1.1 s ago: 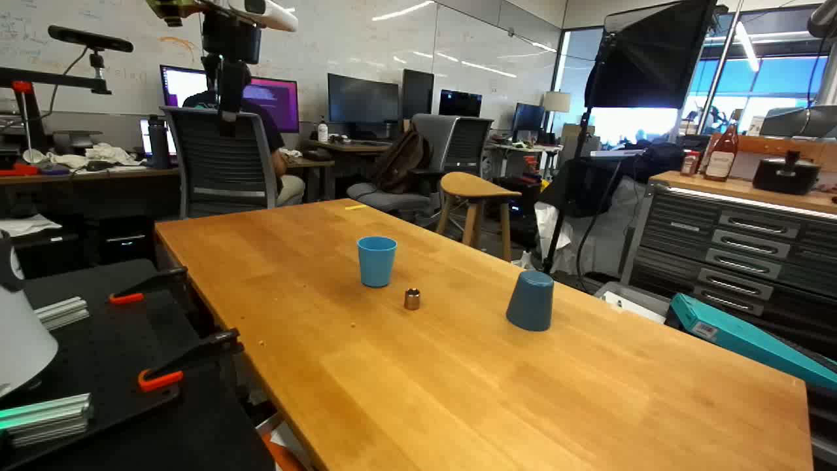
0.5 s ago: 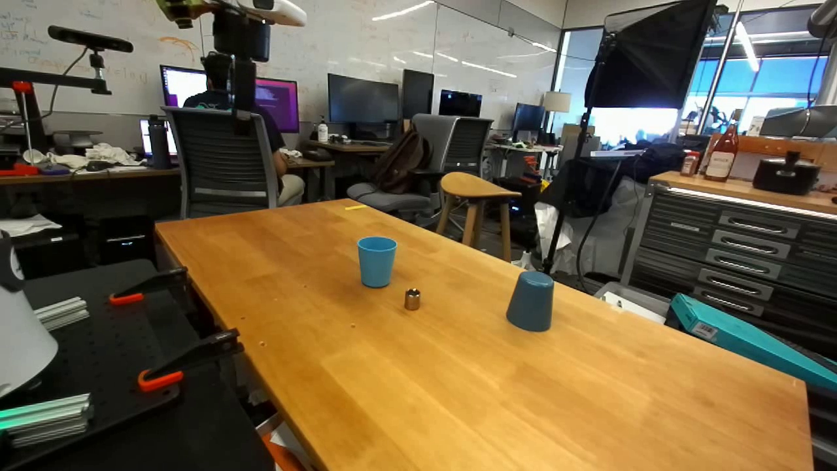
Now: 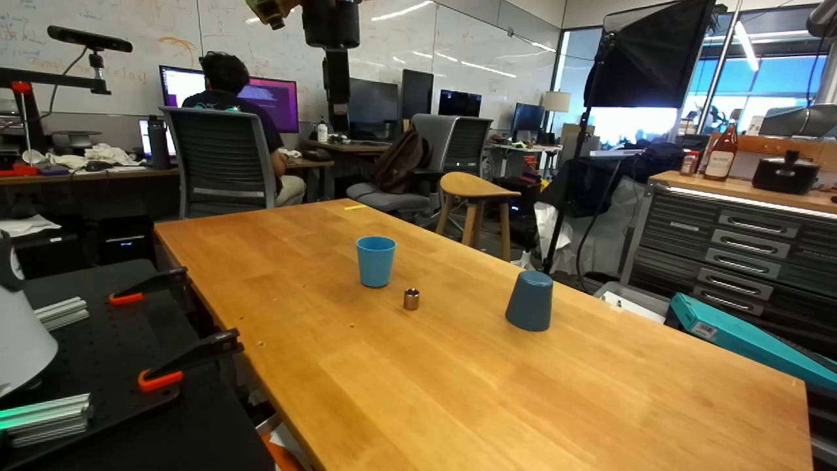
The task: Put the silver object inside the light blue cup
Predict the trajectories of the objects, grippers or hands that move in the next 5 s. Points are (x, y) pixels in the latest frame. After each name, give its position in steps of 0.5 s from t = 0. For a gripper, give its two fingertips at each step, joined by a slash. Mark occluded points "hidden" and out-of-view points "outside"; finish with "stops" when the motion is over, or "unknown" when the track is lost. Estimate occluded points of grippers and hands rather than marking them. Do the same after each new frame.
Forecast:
small silver metal cylinder: (412, 298) (412, 298) (412, 298) (412, 298) (412, 298) (412, 298) (412, 288) (405, 243) (390, 203) (380, 214) (379, 235)
gripper: (343, 132)/(339, 128) (345, 184)/(347, 174) (385, 233)/(393, 220) (415, 280)/(424, 263) (415, 303)/(423, 287) (412, 307)/(418, 295) (411, 307)/(414, 301) (410, 247)/(412, 242) (387, 206)/(389, 202) (380, 224)/(381, 220) (379, 245)/(380, 241)

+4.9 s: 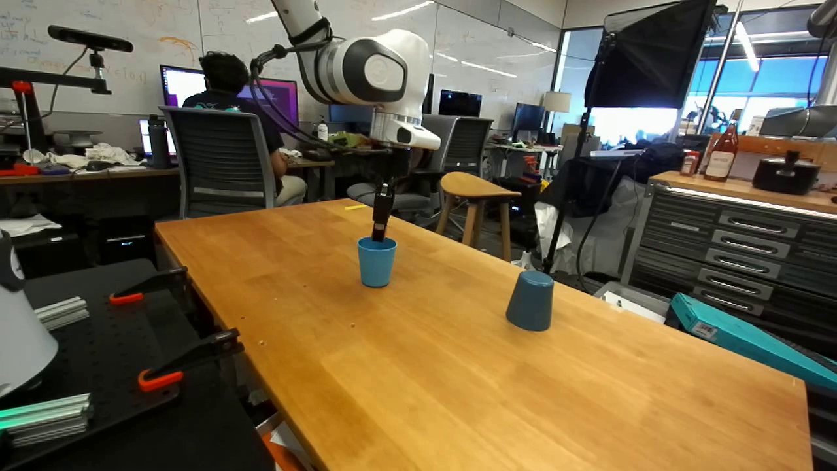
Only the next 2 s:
gripper: (379, 241)/(380, 237) (378, 249)/(380, 245) (375, 262)/(377, 256) (383, 256)/(384, 251) (390, 220)/(390, 220)

